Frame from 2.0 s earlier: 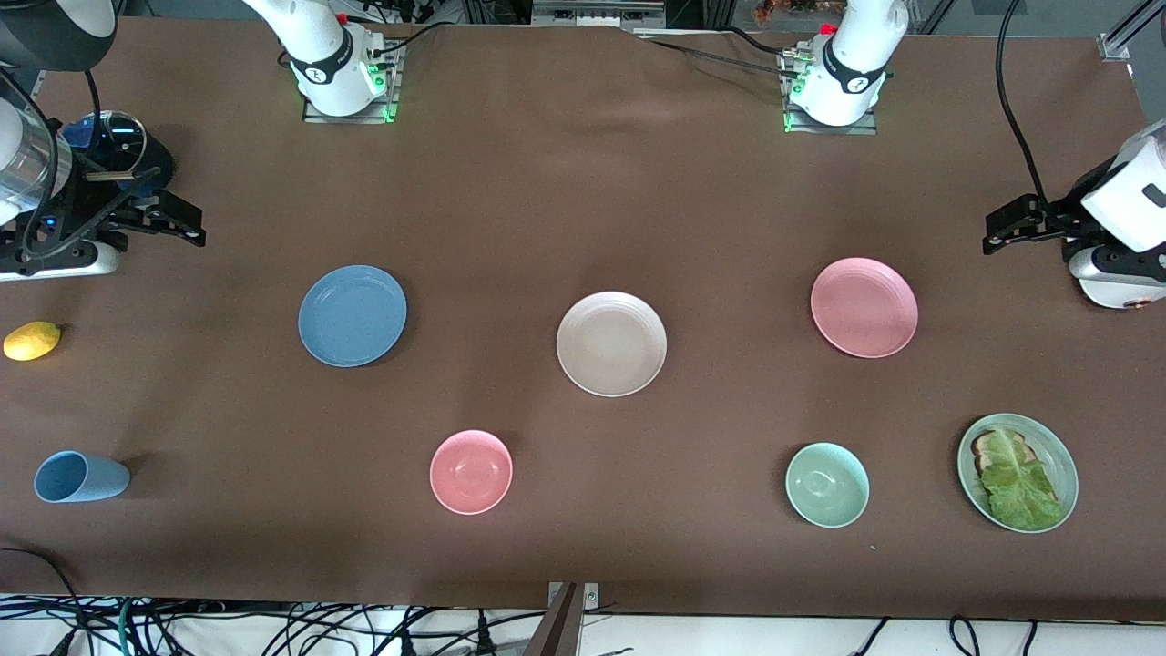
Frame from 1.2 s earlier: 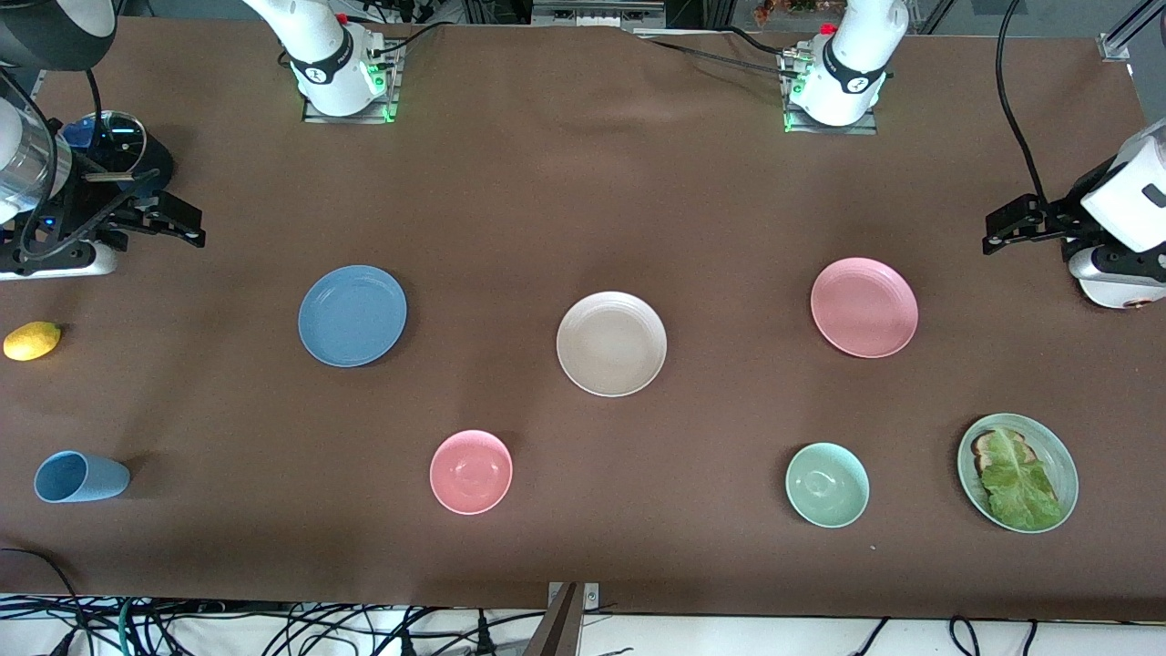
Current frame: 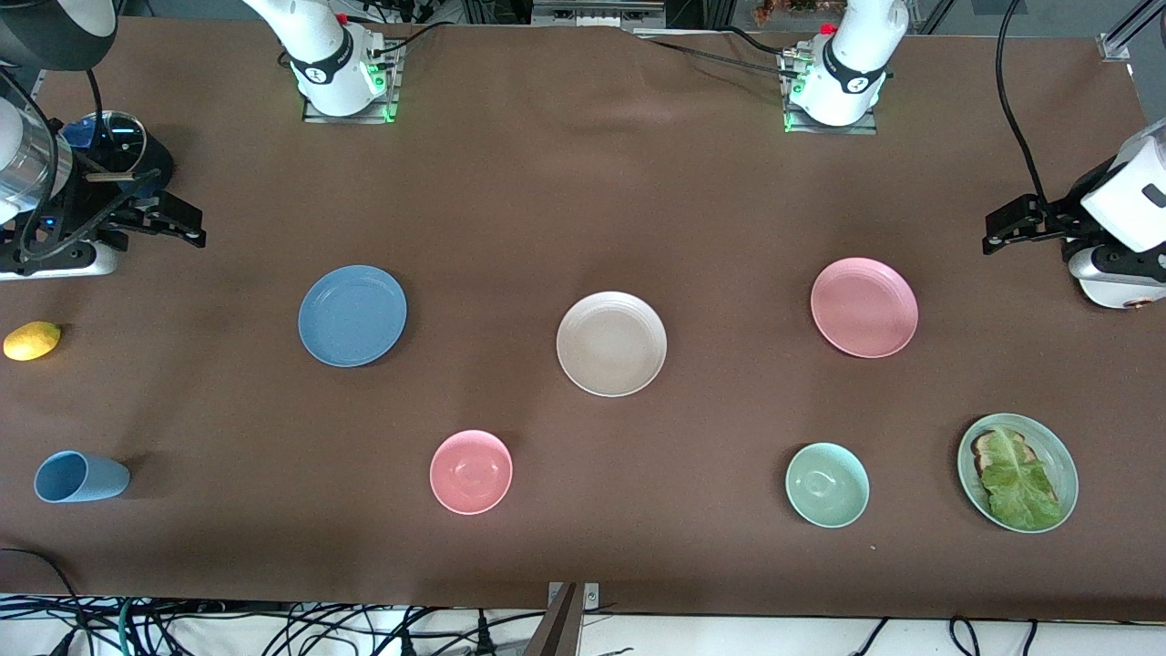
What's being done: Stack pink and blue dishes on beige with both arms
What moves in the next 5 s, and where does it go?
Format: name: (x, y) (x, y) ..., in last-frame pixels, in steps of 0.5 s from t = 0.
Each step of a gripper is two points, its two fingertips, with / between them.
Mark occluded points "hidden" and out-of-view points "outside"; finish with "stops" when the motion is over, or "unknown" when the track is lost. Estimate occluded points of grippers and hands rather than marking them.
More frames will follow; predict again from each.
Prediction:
robot's left gripper: (987, 246)/(1061, 253) (987, 246)/(1061, 253) (987, 246)/(1061, 253) (987, 246)/(1061, 253) (987, 246)/(1061, 253) (985, 247)/(1059, 254) (964, 260)/(1033, 267) (963, 300)/(1026, 308) (942, 313)/(998, 322) (924, 303)/(974, 313) (900, 304)/(945, 315)

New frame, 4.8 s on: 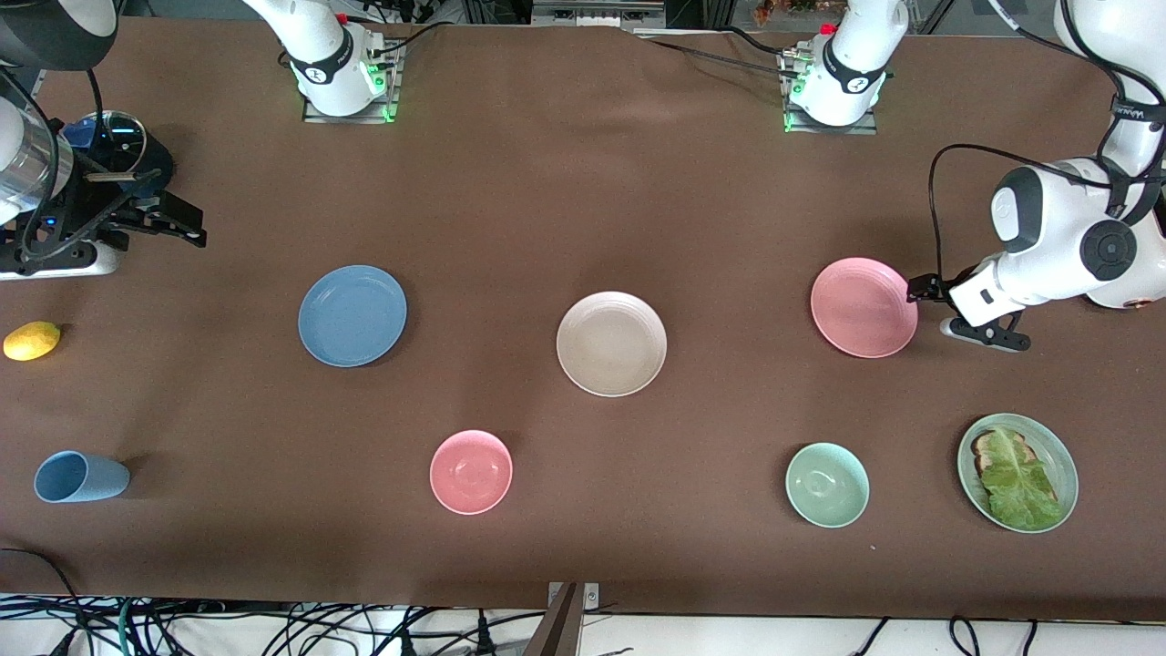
pink plate: (864, 308) (864, 308) (861, 307) (855, 305) (807, 303) (734, 302) (665, 306) (620, 320) (598, 330) (603, 337) (610, 343)
robot's left gripper: (913, 297)/(960, 309) (896, 305)/(939, 317) (903, 309)/(924, 315) (911, 313)/(914, 313) (911, 310)/(914, 310) (819, 302)/(822, 302) (718, 306)/(720, 306) (668, 321)/(671, 321) (649, 328)/(652, 329) (641, 333)/(665, 338) (651, 347)/(700, 354)
robot's right gripper: (129, 244)/(200, 240) (129, 244)/(200, 240) (129, 244)/(200, 240) (129, 244)/(200, 240) (129, 246)/(199, 242) (127, 247)/(199, 243) (123, 247)/(194, 244) (130, 252)/(199, 250) (141, 259)/(209, 254) (175, 284)/(241, 276) (187, 292)/(252, 284)

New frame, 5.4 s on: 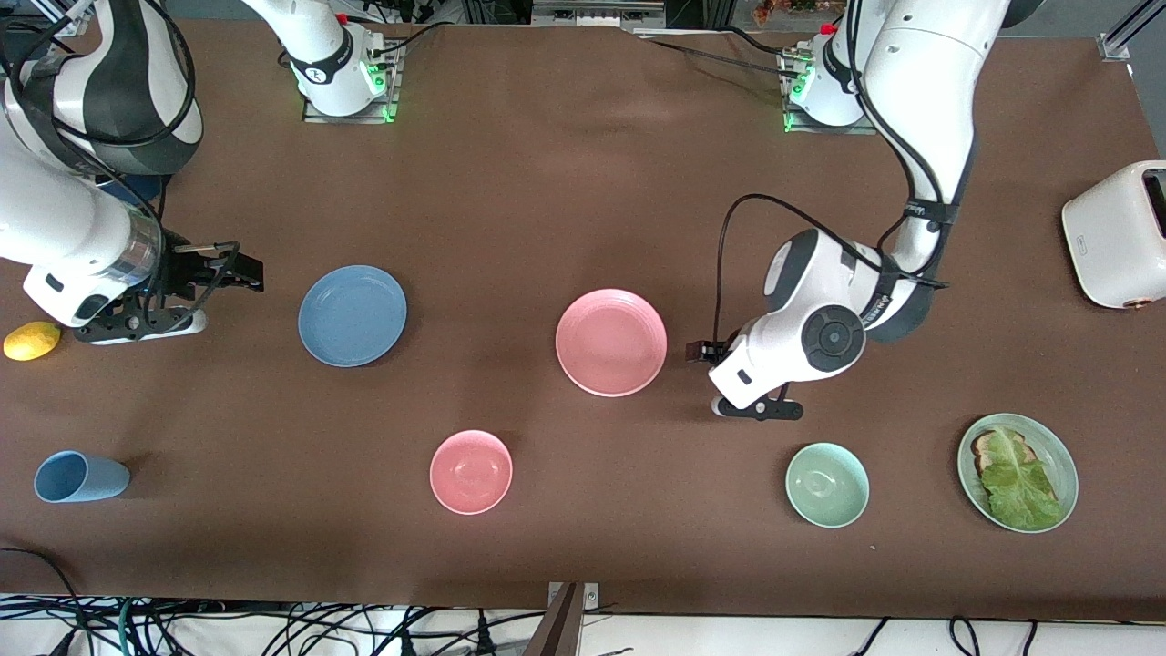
blue plate: (352, 315) (352, 315) (352, 315) (352, 315) (352, 315) (351, 315) (350, 314) (361, 314) (420, 319) (548, 312) (587, 329)
robot's left gripper: (694, 355)/(745, 359) (761, 360)/(813, 361) (801, 354)/(855, 355) (856, 353)/(910, 350) (927, 316)/(989, 318) (968, 274)/(1037, 276) (976, 255)/(1049, 259) (974, 245)/(1047, 249) stops
robot's right gripper: (194, 293)/(257, 286) (222, 303)/(280, 296) (232, 296)/(284, 293) (250, 306)/(298, 303) (268, 316)/(313, 313) (283, 315)/(308, 314) (297, 314)/(304, 314) (290, 316)/(293, 316) (358, 314)/(360, 313) (486, 297)/(489, 297) (543, 315)/(545, 315)

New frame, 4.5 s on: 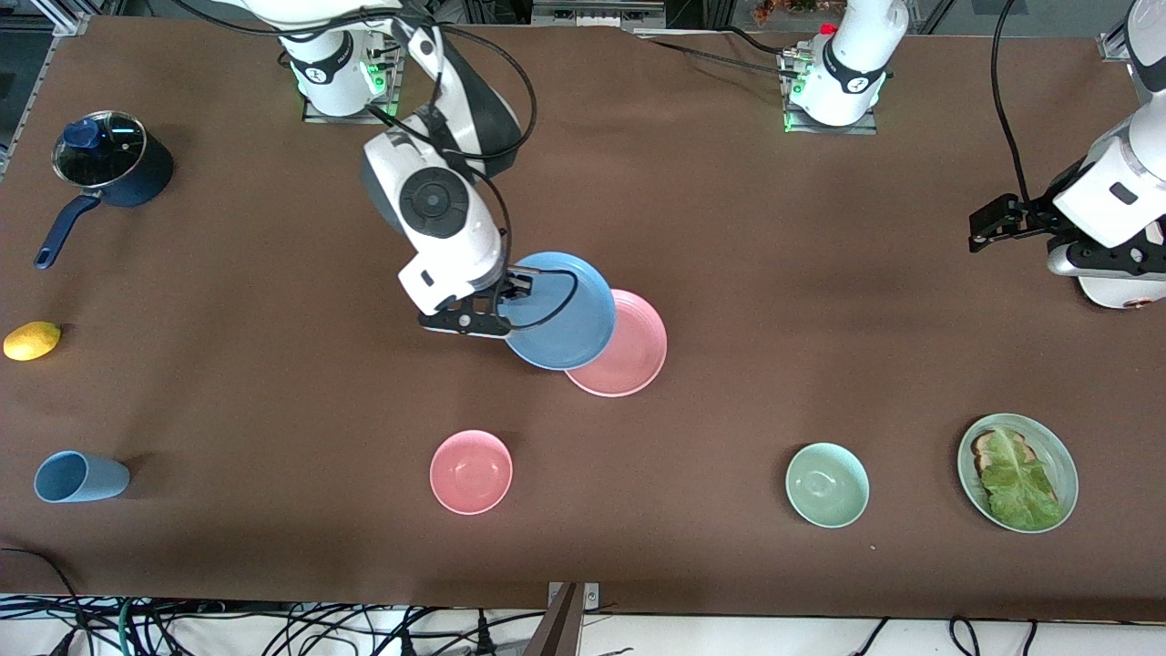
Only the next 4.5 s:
blue plate: (554, 312) (588, 329) (610, 341) stops
robot's right gripper: (492, 297)/(494, 297) (543, 316)/(545, 316) (556, 323)/(558, 324) (559, 323)/(561, 324) (557, 322)/(559, 323) (553, 321)/(562, 323) (520, 313)/(564, 326) (413, 329)/(469, 342) (267, 310)/(335, 314) (160, 245)/(229, 242)

